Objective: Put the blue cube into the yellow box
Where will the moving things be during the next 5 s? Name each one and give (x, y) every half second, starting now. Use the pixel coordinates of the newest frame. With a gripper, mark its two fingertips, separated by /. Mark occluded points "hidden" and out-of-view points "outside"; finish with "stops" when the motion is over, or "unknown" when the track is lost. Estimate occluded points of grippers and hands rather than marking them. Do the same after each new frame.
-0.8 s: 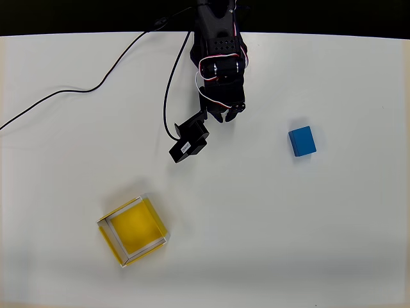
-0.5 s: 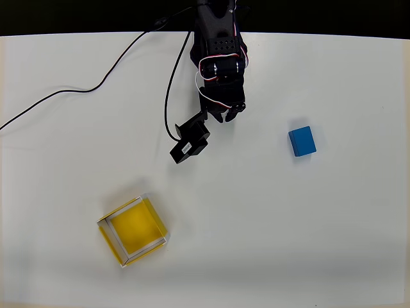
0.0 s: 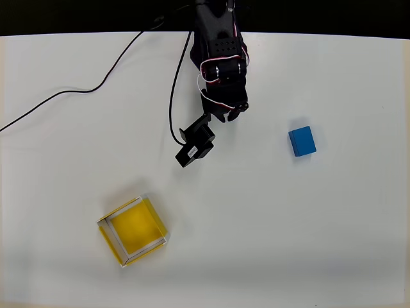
blue cube: (302, 141) (302, 141) (302, 141) hidden hidden hidden (302, 141) (255, 170) (207, 198) (159, 219) (125, 232)
black robot gripper: (224, 123)/(229, 121) (257, 143)/(287, 135) (278, 146)/(313, 136) (285, 145)/(318, 136) (288, 143)/(318, 136) (290, 142)/(317, 135) (293, 142)/(312, 137) (244, 170)/(265, 170) (196, 199)/(218, 202) (147, 221)/(171, 228) (112, 234)/(136, 243)

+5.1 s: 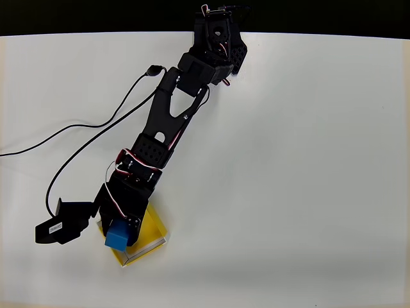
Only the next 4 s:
blue cube: (119, 234) (124, 240) (129, 238) (133, 239) stops
black robot gripper: (106, 237)/(129, 246) (113, 243)/(135, 251) (118, 240)/(140, 248) (119, 239)/(148, 249) (144, 225)/(166, 232) (174, 209)/(185, 210) (210, 161)/(219, 161) (218, 131)/(225, 130) (219, 123)/(224, 123)

